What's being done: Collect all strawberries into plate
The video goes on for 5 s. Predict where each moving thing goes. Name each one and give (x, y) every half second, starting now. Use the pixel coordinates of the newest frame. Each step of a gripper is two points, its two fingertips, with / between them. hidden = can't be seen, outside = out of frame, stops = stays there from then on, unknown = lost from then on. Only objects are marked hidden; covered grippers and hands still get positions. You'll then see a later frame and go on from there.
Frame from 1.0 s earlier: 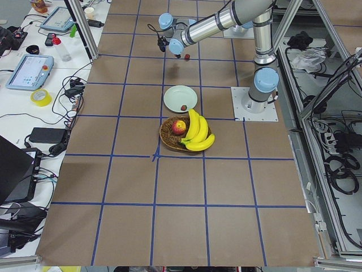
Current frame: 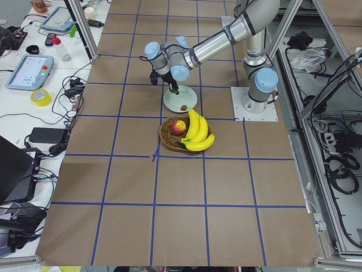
red strawberry: (176, 92) (174, 101) (175, 106) stops
red strawberry: hidden hidden hidden (187, 57) (187, 57) (187, 56) (185, 54) (180, 56) (170, 67) (171, 77) (172, 88)
robot's left gripper: (178, 94)/(177, 90) (178, 98)/(177, 91) (177, 84)/(176, 74) (183, 63)/(179, 54) (187, 59)/(183, 50) (190, 60)/(185, 53) (189, 59)/(187, 56) (180, 55)/(178, 52) (172, 69)/(171, 65) (176, 89)/(176, 85) (178, 96)/(178, 91)

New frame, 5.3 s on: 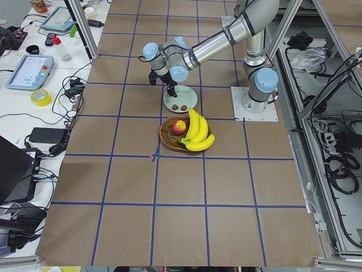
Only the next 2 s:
robot's left gripper: (176, 97)/(176, 87) (161, 85)/(162, 73) (155, 58)/(158, 47) (164, 46)/(167, 35) (169, 42)/(171, 31)

